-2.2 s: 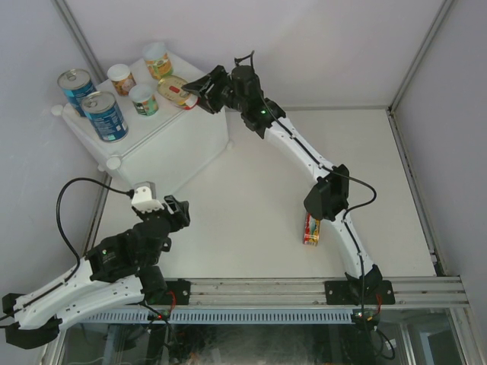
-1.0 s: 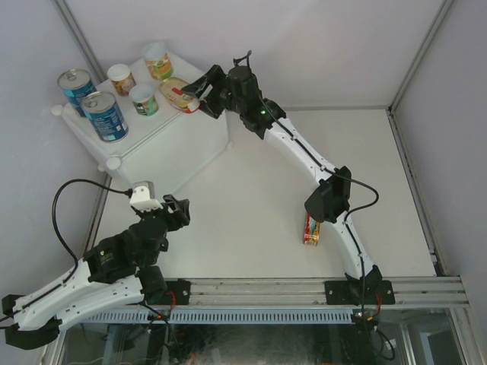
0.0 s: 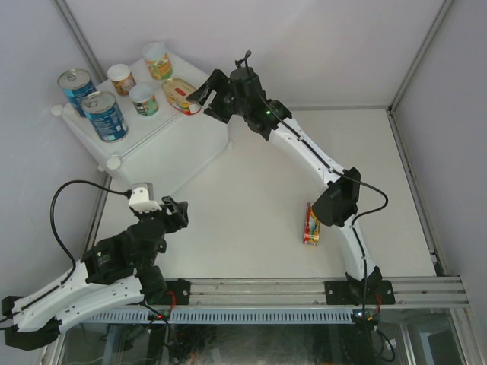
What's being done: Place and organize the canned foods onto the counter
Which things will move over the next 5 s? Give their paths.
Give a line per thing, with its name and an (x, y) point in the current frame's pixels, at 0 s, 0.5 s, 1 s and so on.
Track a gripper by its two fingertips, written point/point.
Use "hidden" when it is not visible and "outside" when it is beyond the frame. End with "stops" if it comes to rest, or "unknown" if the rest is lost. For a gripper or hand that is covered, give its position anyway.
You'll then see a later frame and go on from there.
robot's left gripper: (167, 205)/(186, 202) (166, 206)/(185, 203) (165, 207)/(184, 204) (163, 208)/(182, 205) (162, 208)/(181, 204) (160, 208)/(180, 205) (158, 208)/(178, 204) (155, 207)/(175, 204) (155, 207)/(175, 204) (152, 207)/(172, 203) (149, 207)/(169, 202)
robot's right gripper: (189, 99)/(204, 111) (187, 101)/(204, 110) (187, 109)/(210, 108) (192, 109)/(212, 118) (187, 91)/(200, 109) (187, 99)/(200, 117) (186, 96)/(198, 114) (184, 97)/(196, 114) (184, 97)/(195, 114) (179, 96)/(190, 112) (180, 102)/(187, 111)

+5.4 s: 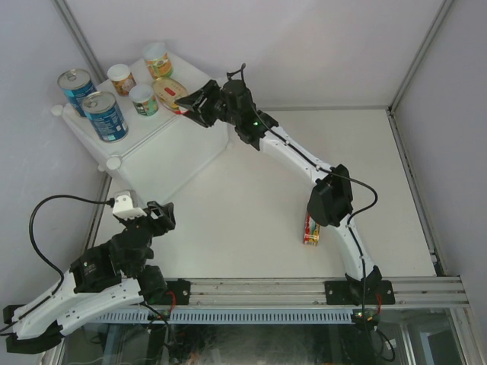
robot's left gripper: (151, 207)/(171, 203) (150, 207)/(170, 203) (153, 203)/(175, 199) (150, 195)/(172, 190) (170, 162)/(196, 159) (189, 126)/(211, 123) (181, 113)/(197, 108) (178, 111)/(193, 107) (170, 110)/(185, 105) (174, 112)/(190, 105) (198, 111)/(215, 103)
robot's right gripper: (177, 105)/(183, 113) (169, 108)/(181, 121) (177, 115)/(195, 130) (192, 121)/(211, 136) (237, 124)/(255, 135) (265, 134)/(284, 143) (267, 138)/(287, 146) (267, 138)/(287, 147) (267, 138)/(287, 147) (265, 139)/(285, 147) (275, 133)/(295, 142)

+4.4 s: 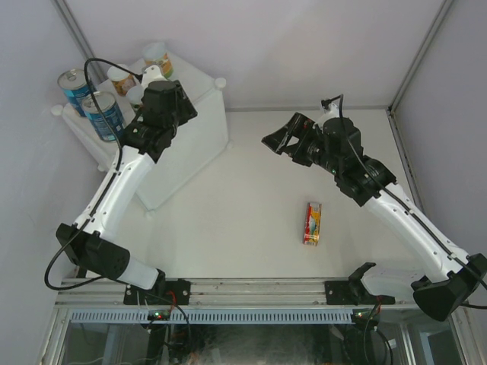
robot's left gripper: (174, 112)/(190, 105) (198, 110)/(215, 103) (191, 96)/(208, 89) (183, 98)/(200, 91) (186, 97)/(203, 91) (162, 114)/(179, 106) (161, 116)/(178, 108) (163, 111)/(180, 103) (164, 107)/(181, 99) (163, 109)/(181, 100) (193, 125)/(213, 121)
robot's right gripper: (265, 138)/(285, 147) (276, 132)/(295, 142) (277, 133)/(296, 142) (273, 133)/(292, 142) (272, 133)/(291, 142) (267, 134)/(286, 143) (266, 134)/(285, 143) (267, 134)/(285, 143) (267, 134)/(285, 143) (271, 139)/(292, 148) (296, 179)/(320, 188)

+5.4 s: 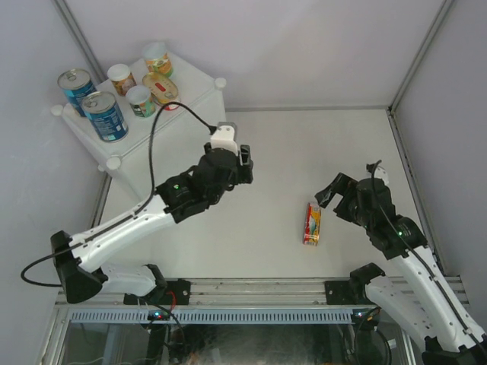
oval gold tin with red and yellow label: (312, 224) (312, 224) (312, 224) (312, 224) (312, 224) (312, 224) (313, 224) (313, 224) (312, 223) (305, 222) (299, 221)
robot's left gripper: (230, 160)/(251, 162) (261, 190)/(280, 196) (296, 203)/(314, 211) (301, 212)/(318, 221) (302, 212)/(320, 221) (301, 212)/(320, 221) (303, 215)/(321, 224) (305, 213)/(323, 222) (301, 214)/(319, 223) (298, 215)/(314, 224) (289, 221)/(302, 229)
robot's right gripper: (318, 194)/(342, 207) (333, 201)/(356, 216) (342, 198)/(365, 215) (353, 193)/(375, 212) stops

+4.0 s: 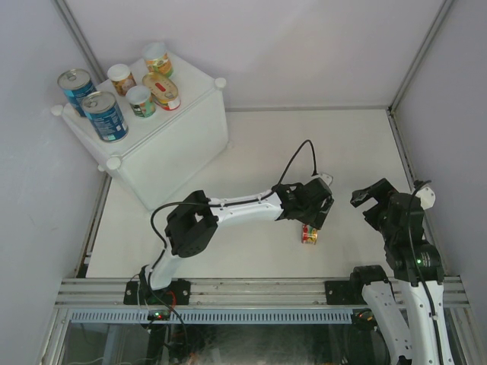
oval gold tin with red and yellow label: (312, 223) (306, 222) (300, 221) (293, 216) (290, 192) (288, 164) (284, 145) (280, 137) stops
robot's left gripper: (302, 214)/(319, 223) (298, 215)/(314, 224) (289, 221)/(303, 229) (284, 219)/(295, 225) (281, 197)/(293, 199) (285, 174)/(296, 171) (286, 154)/(293, 146) (286, 145)/(289, 135) stops
robot's right gripper: (356, 192)/(377, 213) (356, 192)/(377, 213) (355, 192)/(376, 213) (353, 191)/(374, 211) (344, 185)/(365, 204) (327, 175)/(345, 190) (310, 163)/(322, 175) (295, 155)/(304, 167) (287, 152)/(294, 164) (285, 148)/(290, 157) (284, 147)/(286, 154)

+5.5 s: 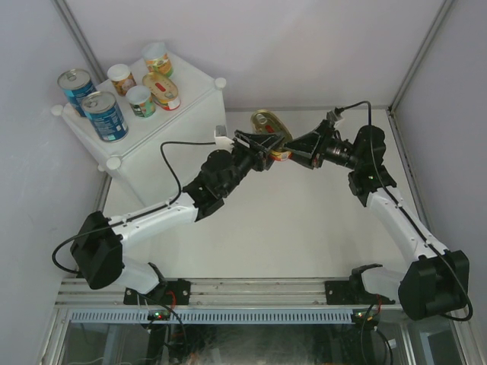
oval gold tin with red and yellow label: (272, 135) (264, 137) (257, 138) (248, 135) (239, 129) (231, 119) (223, 107) (217, 94) (210, 85) (202, 86) (196, 84)
robot's left gripper: (283, 144)/(283, 134) (277, 146)/(277, 133) (268, 146)/(268, 134) (256, 146)/(255, 133) (239, 144)/(238, 130) (221, 132)/(221, 118) (214, 117)/(214, 102) (209, 104)/(209, 90) (205, 103)/(204, 88) (200, 101)/(199, 87) (191, 97)/(188, 83)
robot's right gripper: (283, 145)/(284, 152) (279, 143)/(279, 149) (276, 139)/(276, 146) (268, 134)/(268, 141) (258, 124)/(258, 132) (247, 113)/(247, 122) (239, 100)/(239, 108) (232, 87)/(232, 97) (227, 79)/(227, 88) (217, 81)/(218, 90) (210, 79)/(211, 88)

